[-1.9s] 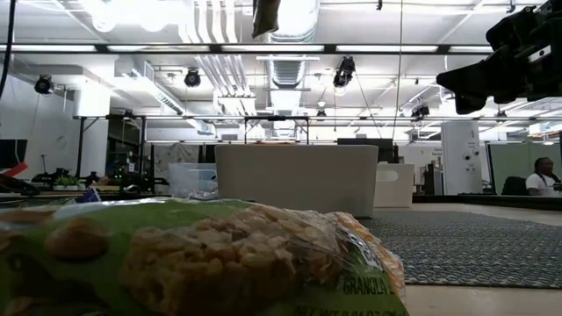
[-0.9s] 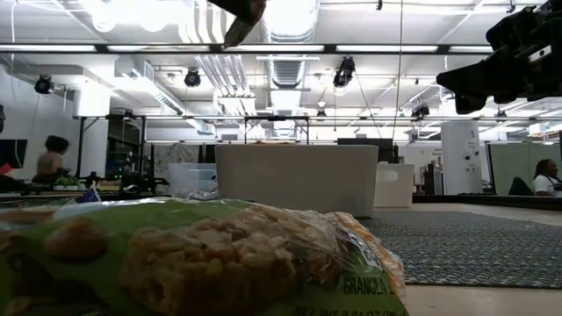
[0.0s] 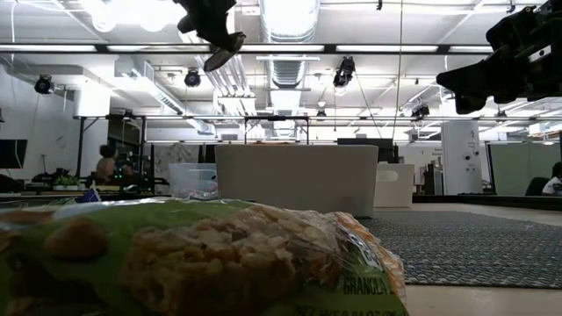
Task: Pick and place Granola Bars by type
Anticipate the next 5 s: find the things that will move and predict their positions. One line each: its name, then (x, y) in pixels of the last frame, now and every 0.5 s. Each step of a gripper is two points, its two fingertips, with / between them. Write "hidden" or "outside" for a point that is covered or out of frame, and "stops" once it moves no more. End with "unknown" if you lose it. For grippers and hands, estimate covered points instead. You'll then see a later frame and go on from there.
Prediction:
brown granola bar: (225, 52) (229, 68) (224, 95) (217, 123) (212, 148) (213, 156) (213, 160) (211, 163) (210, 164) (203, 182) (203, 184)
robot's left gripper: (229, 45)/(231, 45) (233, 61)/(235, 60) (227, 89)/(230, 88) (221, 123)/(224, 121) (214, 140)/(217, 138) (222, 147)/(225, 146) (222, 153)/(225, 152) (221, 155)/(224, 154) (220, 156)/(223, 155) (215, 157)/(226, 154) (223, 151)/(226, 150)

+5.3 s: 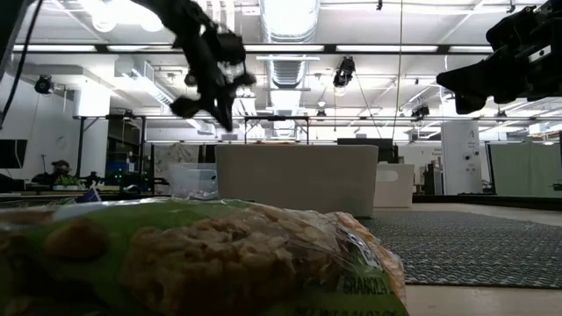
robot's left gripper: (231, 128)/(231, 128) (239, 54)/(239, 54) outside outside outside outside (32, 55)/(28, 26) (4, 129)/(0, 115) outside outside outside

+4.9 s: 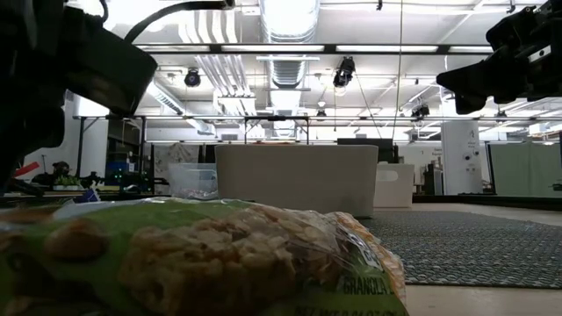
blue granola bar: (37, 205) (28, 203) (42, 151) (98, 47) (159, 12) (206, 34) (244, 72) (274, 107) (272, 123) (266, 128) hidden
robot's left gripper: outside outside outside (108, 36)/(108, 25) (176, 12)/(177, 3) (239, 38)/(243, 31) (273, 78)/(278, 73) (273, 114)/(278, 110) (273, 129)/(279, 125) (263, 134)/(270, 130) (259, 136)/(275, 127)

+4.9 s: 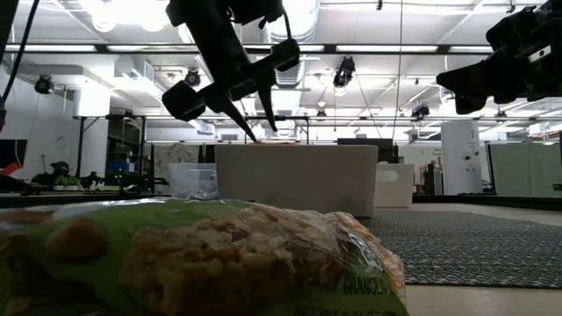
robot's left gripper: (259, 136)/(274, 127) (261, 134)/(274, 127) (278, 106)/(278, 106) outside outside outside outside outside (180, 3)/outside (170, 39)/outside (150, 74)/(197, 33)

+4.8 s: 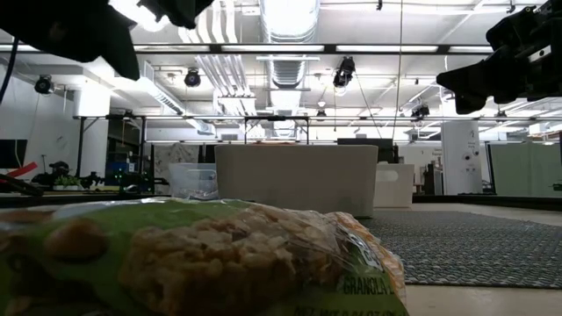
yellowish granola bar: hidden hidden hidden hidden hidden hidden hidden (114, 213) (172, 149) (267, 42) (313, 10)
robot's left gripper: (141, 68)/(186, 22) (165, 89)/(218, 49) (120, 170)/(176, 153) (115, 213)/(169, 205) (114, 227)/(168, 222) (110, 227)/(163, 223) (116, 226)/(167, 222) (140, 223)/(151, 222) (168, 170)/(176, 168) (278, 47)/(284, 43) outside

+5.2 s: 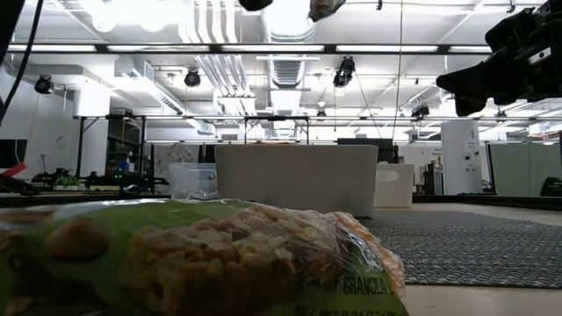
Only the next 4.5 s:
yellowish granola bar: (327, 4) (334, 24) (342, 45) (351, 70) (360, 100) (367, 124) (363, 128) (364, 129) hidden hidden
robot's left gripper: outside (332, 21)/(335, 18) (332, 31)/(335, 28) (349, 53)/(351, 51) (358, 88)/(360, 86) (364, 112)/(366, 111) (362, 113)/(364, 113) (362, 113)/(364, 112) (361, 119)/(367, 116) (359, 120)/(368, 117)

